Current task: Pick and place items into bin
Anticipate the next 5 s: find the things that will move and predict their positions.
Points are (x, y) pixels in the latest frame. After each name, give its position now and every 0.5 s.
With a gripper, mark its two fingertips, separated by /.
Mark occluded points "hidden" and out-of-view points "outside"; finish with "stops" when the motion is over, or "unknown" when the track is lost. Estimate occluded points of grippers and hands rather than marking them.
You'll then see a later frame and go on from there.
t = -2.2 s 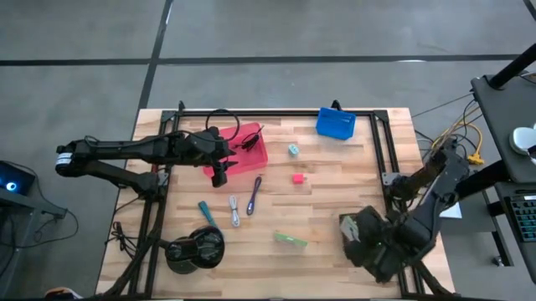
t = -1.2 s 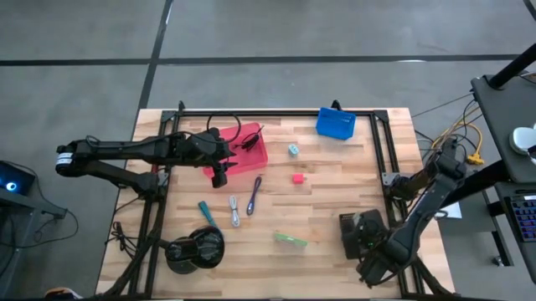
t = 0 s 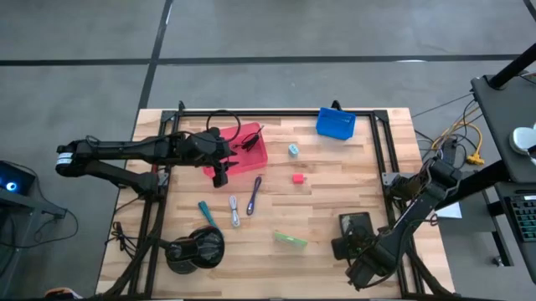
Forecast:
robot's right gripper: (353, 238)/(354, 238) (352, 240)/(357, 239) (356, 240)/(364, 237) (344, 242)/(348, 240) (341, 246)/(342, 245) (332, 245)/(333, 244) (313, 242)/(316, 237) (299, 247)/(301, 235) (297, 245)/(299, 233) (298, 250)/(299, 239) (300, 247)/(301, 238)

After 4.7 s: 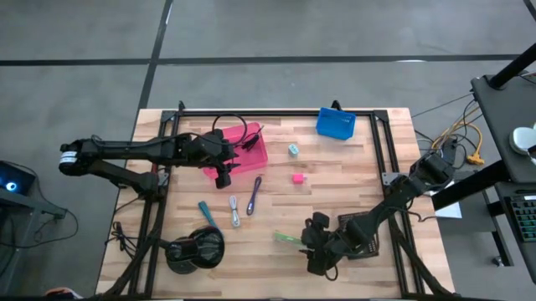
green and white package: (291, 240) (291, 242) (291, 248) (296, 253) (317, 250) (337, 252) (353, 247) (352, 248) (347, 251) (332, 250) (322, 234)
robot's right gripper: (300, 249)/(301, 238) (300, 245)/(301, 239) (302, 249)/(302, 247) (308, 259)/(308, 257) (332, 256)/(332, 255) (350, 261)/(350, 259) (367, 254)/(368, 252) (371, 257)/(373, 255) (358, 257)/(358, 255) (343, 254)/(343, 252) (324, 281)/(324, 278)

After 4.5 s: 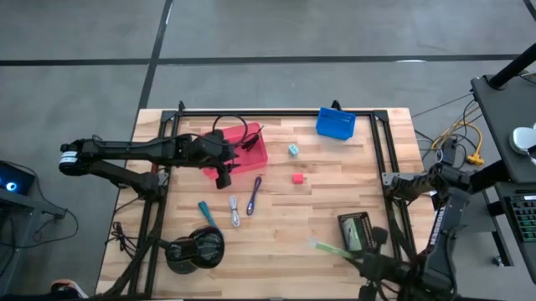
green and white package: (332, 250) (322, 234) (313, 218) (311, 206) (340, 208) (361, 211) (368, 219) (362, 225) (359, 227) (357, 226) (358, 230)
robot's right gripper: (343, 254)/(343, 252) (324, 281)/(324, 278) (308, 248)/(307, 246) (325, 204)/(325, 203) (350, 211)/(351, 210) (372, 215)/(373, 214) (382, 228)/(383, 228) (375, 235)/(376, 235) (371, 238)/(373, 237) (365, 235)/(367, 234) (364, 237)/(367, 236)

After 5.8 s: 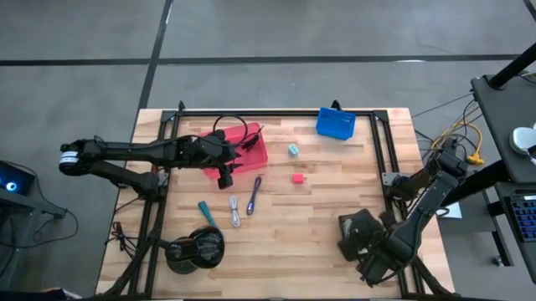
robot's left gripper: (241, 155)/(243, 162) (250, 150)/(252, 156) (254, 142)/(256, 149) (254, 142)/(256, 149) (254, 142)/(256, 149) (254, 143)/(256, 150) (254, 143)/(256, 150) (256, 142)/(258, 149) (268, 139)/(271, 144) (268, 148)/(272, 151) (270, 155)/(274, 160)
robot's right gripper: (352, 232)/(358, 228) (323, 200)/(327, 194) (324, 189)/(327, 185) (302, 258)/(300, 256) (277, 178)/(278, 176) (276, 162)/(276, 159) (281, 147)/(281, 144) (280, 144)/(280, 142) (280, 145)/(281, 142) (282, 149)/(282, 147) (291, 156)/(291, 154)

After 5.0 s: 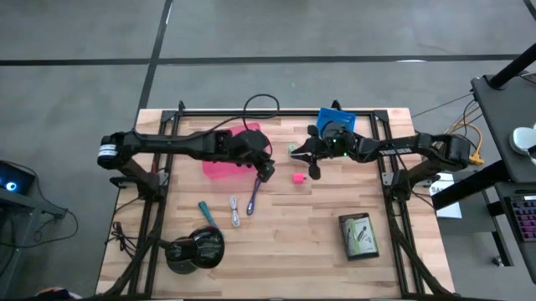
small pink cube: (298, 178) (298, 178) (298, 178) (298, 178) (298, 178) (298, 179) (297, 180) (304, 163) (312, 142) (326, 122) (331, 115)
robot's left gripper: (270, 155)/(274, 160) (270, 154)/(272, 160) (266, 148)/(269, 154) stops
robot's right gripper: (291, 156)/(291, 154) (291, 175)/(290, 172) (292, 180)/(290, 176) (296, 178)/(294, 169) (298, 184)/(296, 175) (298, 185)/(296, 177) (298, 184)/(296, 178) (295, 177)/(294, 171) (309, 148)/(310, 141) (324, 126)/(327, 120) (329, 119)/(333, 114)

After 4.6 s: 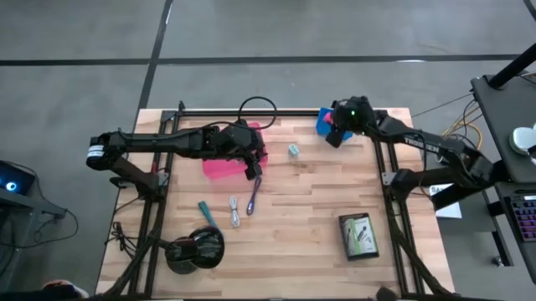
small pink cube: (329, 118) (330, 116) (326, 116) hidden (338, 126) hidden (338, 126) stops
robot's right gripper: (327, 122)/(331, 116) (327, 119)/(331, 115) (324, 121)/(327, 117) (325, 119)/(331, 113) (313, 129)/(318, 122) (303, 147)/(307, 139) (300, 152)/(305, 144) (298, 155)/(303, 147) (294, 158)/(299, 148) stops

